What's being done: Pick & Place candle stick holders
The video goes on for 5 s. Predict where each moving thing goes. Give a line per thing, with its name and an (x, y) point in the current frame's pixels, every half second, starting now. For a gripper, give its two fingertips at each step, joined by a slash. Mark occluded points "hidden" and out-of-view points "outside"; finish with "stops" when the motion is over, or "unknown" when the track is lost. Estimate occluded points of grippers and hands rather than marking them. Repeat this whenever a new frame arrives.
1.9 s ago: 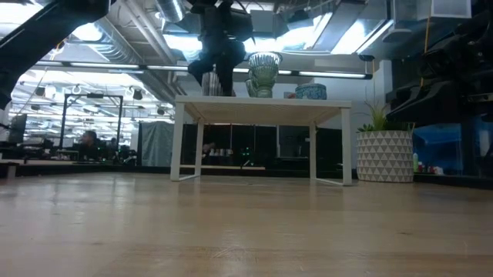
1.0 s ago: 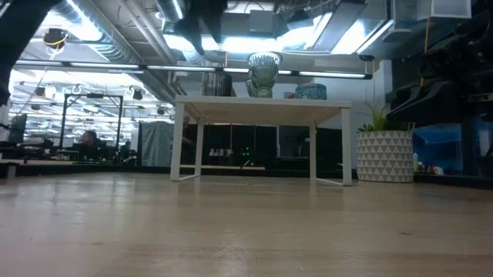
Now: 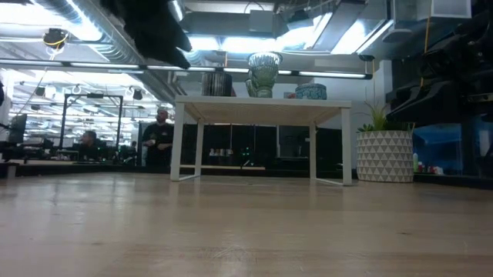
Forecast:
scented candle tin with tag: hidden hidden hidden hidden hidden hidden (485, 129) (286, 135) (182, 138) (178, 138) (178, 138)
robot's left gripper: (189, 66)/(190, 50) (200, 64)/(190, 37) (230, 75)/(225, 59) (232, 59)/(225, 39) (233, 58)/(221, 34) (230, 55)/(216, 27) (229, 51)/(214, 14) (220, 75)/(202, 33) (217, 55)/outside (188, 25)/outside (179, 46)/outside
robot's right gripper: (391, 116)/(386, 116) (391, 116)/(386, 116) (384, 93)/(380, 93) (419, 77)/(412, 82) outside outside outside (347, 50)/(337, 57) outside (446, 27)/(430, 33) (389, 88)/(383, 90)

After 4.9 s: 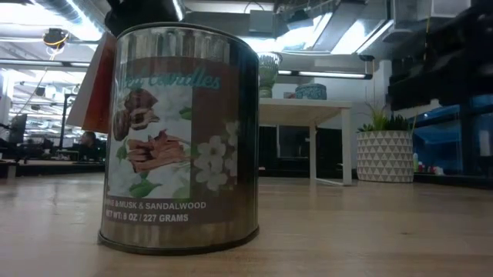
scented candle tin with tag: (178, 138) (178, 138) (178, 138) (178, 138) (178, 138) (176, 138) (180, 138) (194, 142) (217, 147) (229, 151) (226, 152)
robot's left gripper: (184, 38)/outside (155, 64)/outside (165, 24)/outside (210, 13)/outside (222, 66)/outside (211, 125)/(149, 70) (197, 146)/(147, 102) (221, 142)/(182, 111) (242, 147)/(228, 138) (244, 148)/(262, 136) (232, 151)/(252, 145)
robot's right gripper: (395, 82)/(389, 84) (385, 97)/(380, 98) (387, 103)/(382, 104) stops

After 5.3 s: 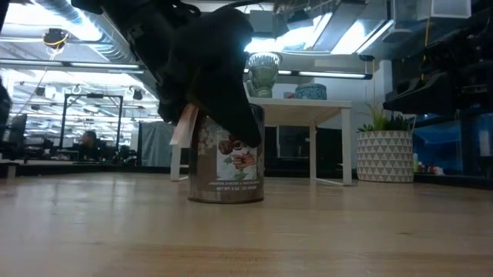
scented candle tin with tag: (225, 152) (221, 152) (219, 130) (209, 90) (195, 47) (193, 14) (197, 26) (203, 49) (209, 72) stops
robot's left gripper: (231, 151)/(253, 145) (222, 152)/(250, 147) (220, 136)/(247, 127) (215, 102)/(241, 88) (198, 57)/(218, 31) (190, 5)/outside (198, 25)/outside (199, 61)/(218, 43) (203, 82)/(223, 70) (208, 78)/(227, 66) (208, 77)/(229, 64)

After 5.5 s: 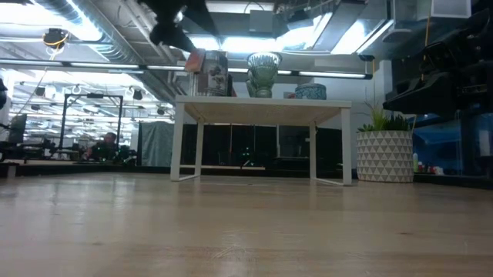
robot's left gripper: (201, 53)/(218, 36) (169, 44)/(171, 35) (150, 64)/(150, 64) (120, 49)/(120, 49) (121, 39)/(121, 39) (121, 57)/(120, 57) stops

